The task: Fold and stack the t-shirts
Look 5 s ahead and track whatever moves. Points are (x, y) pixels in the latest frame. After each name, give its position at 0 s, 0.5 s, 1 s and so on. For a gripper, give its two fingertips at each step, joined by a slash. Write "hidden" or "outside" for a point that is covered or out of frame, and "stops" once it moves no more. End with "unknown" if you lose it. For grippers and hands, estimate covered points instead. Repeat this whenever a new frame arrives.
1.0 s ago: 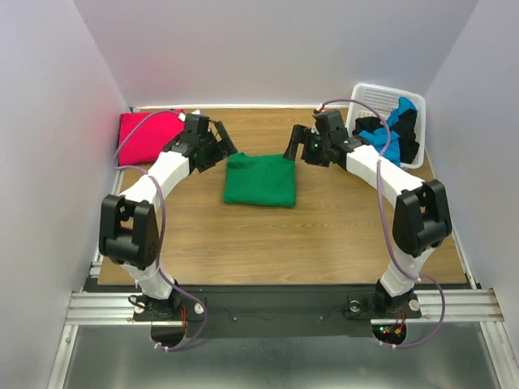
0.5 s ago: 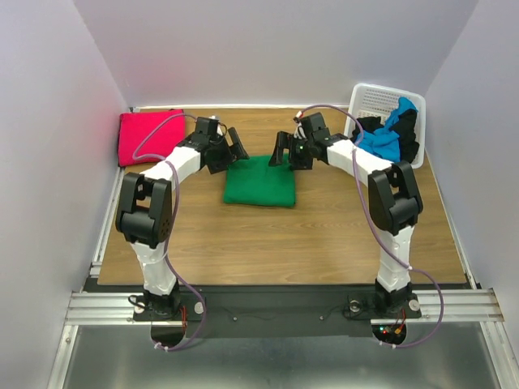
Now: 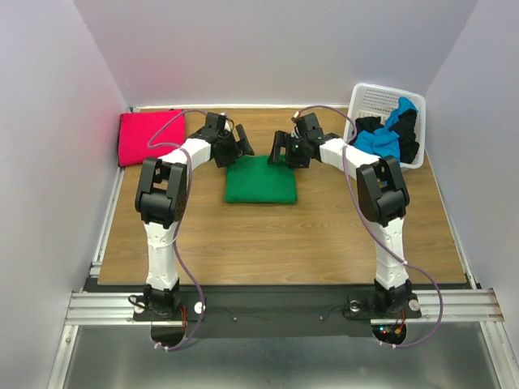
green t-shirt: (260, 180) (260, 177) (260, 177) (260, 177) (252, 167) (217, 146) (177, 128) (169, 118) (162, 107) (170, 112) (164, 124)
left gripper: (252, 154)/(236, 162) (251, 152)/(234, 159) (235, 159)/(224, 163) (242, 173)/(234, 177) (235, 159)/(231, 160) (209, 125)/(205, 125) (165, 97)/(161, 97) (156, 86)/(152, 86) (151, 79)/(148, 79) (154, 82)/(150, 82) (145, 93)/(141, 93)
right gripper: (270, 163)/(289, 165) (273, 160)/(291, 163) (295, 177)/(315, 179) (307, 191)/(328, 194) (310, 197)/(329, 200) (314, 202)/(332, 205) (317, 203)/(333, 206) stops

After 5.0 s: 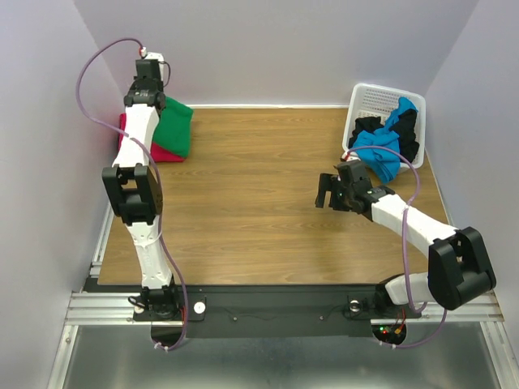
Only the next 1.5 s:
green t-shirt: (164, 125) (156, 126) (151, 129) (146, 132)
left gripper: (144, 94)/(140, 94) (134, 97)/(144, 97) (127, 103)/(152, 102) (119, 109)/(161, 107)

